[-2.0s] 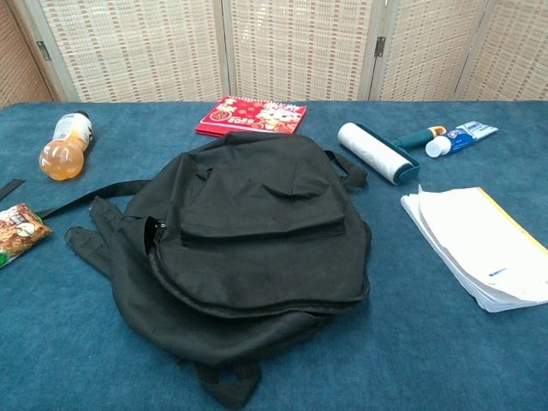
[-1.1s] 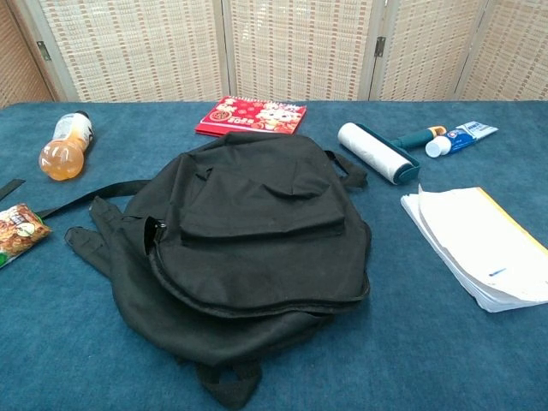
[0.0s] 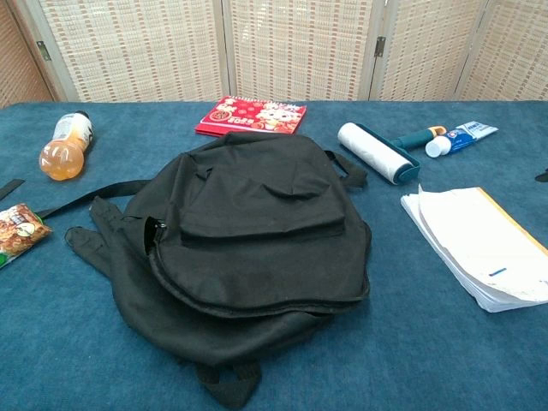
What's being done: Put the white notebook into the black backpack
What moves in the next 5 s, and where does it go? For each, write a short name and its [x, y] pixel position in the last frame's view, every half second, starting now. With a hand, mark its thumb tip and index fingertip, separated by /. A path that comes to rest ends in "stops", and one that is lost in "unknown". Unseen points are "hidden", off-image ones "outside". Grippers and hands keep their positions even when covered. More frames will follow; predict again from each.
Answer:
white notebook: [480, 247] [463, 240] [428, 240] [429, 241] [429, 241] [428, 241] [425, 240] [418, 235] [403, 223] [394, 222] [400, 227]
right robot hand: [546, 259]/[536, 179] [539, 272]/[490, 190] [485, 283]/[431, 193] [508, 235]/[459, 180] [495, 263]/[444, 215] [485, 277]/[433, 232] [480, 276]/[429, 232] [469, 266]/[420, 223] [449, 235]/[401, 197] [432, 232]/[389, 198] [428, 236]/[408, 216]

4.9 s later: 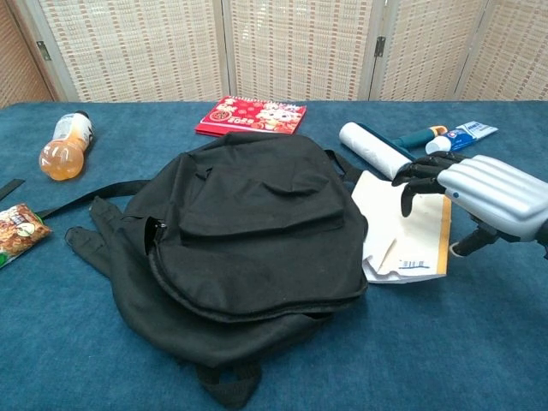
white notebook: [402, 228] [393, 223] [406, 191] [442, 125] [476, 58] [471, 71] [470, 94] [461, 83] [424, 122] [338, 248] [255, 260]
black backpack: [240, 246] [240, 246] [240, 246] [240, 246] [240, 246] [240, 246] [240, 246] [240, 245] [239, 225] [241, 212] [240, 210]
left robot hand: outside outside outside outside [51, 245]/[130, 154] [131, 294]/[209, 223] [176, 284]/[220, 242] [205, 223]/[210, 212] [217, 126]/[214, 99] [221, 92]/[219, 70] [215, 91]/[213, 69]
right robot hand: [431, 237]/[406, 214] [420, 232]/[417, 223] [442, 205]/[450, 194] [492, 152]/[503, 139] [544, 98]/[546, 84] [546, 104]/[546, 88] [545, 121]/[546, 108] [546, 113]/[546, 100] [535, 176]/[546, 150] [441, 261]/[469, 241] [334, 269]/[352, 255]

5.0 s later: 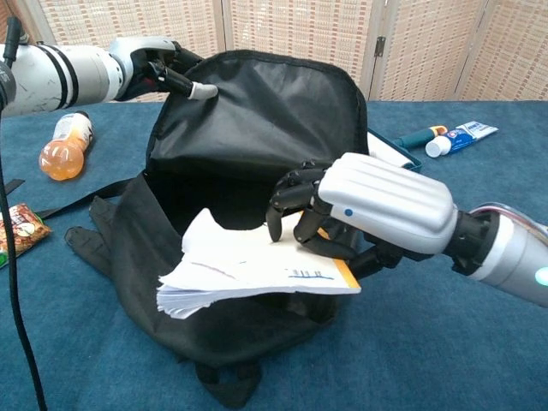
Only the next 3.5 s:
white notebook: [255, 260] [230, 253] [232, 230] [231, 227] [234, 230] [235, 232] hidden hidden
black backpack: [240, 210] [239, 207] [239, 205] [238, 203] [238, 206] [237, 228] [238, 243] [238, 246]
left robot hand: [215, 91]/[213, 69] [207, 87]/[205, 66] [204, 82]/[202, 61] [201, 80]/[200, 58] [201, 86]/[201, 64] [190, 125]/[196, 104] [142, 160]/[173, 111] [58, 146]/[80, 80]
right robot hand: [334, 269]/[352, 255] [288, 256]/[301, 246] [278, 239]/[289, 229] [275, 240]/[278, 228] [284, 246]/[226, 196] [368, 226]/[288, 132] [471, 192]/[405, 73] [529, 170]/[495, 71]

